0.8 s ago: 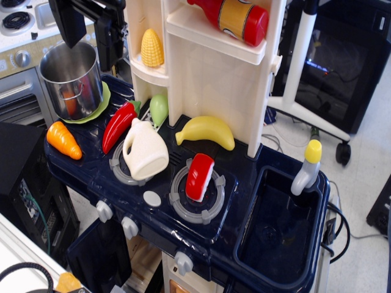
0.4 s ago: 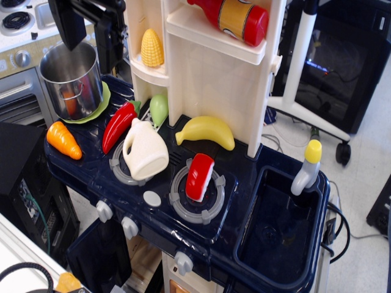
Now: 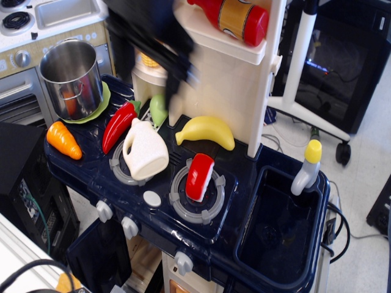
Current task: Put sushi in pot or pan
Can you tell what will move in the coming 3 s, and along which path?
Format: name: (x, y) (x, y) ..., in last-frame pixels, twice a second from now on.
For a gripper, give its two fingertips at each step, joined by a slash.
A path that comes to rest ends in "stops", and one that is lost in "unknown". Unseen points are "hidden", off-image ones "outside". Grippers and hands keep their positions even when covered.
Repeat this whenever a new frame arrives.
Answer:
red and white sushi: (200, 177) (200, 177) (199, 177) (199, 179) (173, 138) (140, 86) (107, 34)
black gripper: (125, 82)/(166, 109) (170, 141)/(210, 163) (180, 163)/(217, 183) (181, 181)/(214, 194) (158, 144)/(186, 155) (128, 92)/(152, 104) (98, 40)/(119, 53)

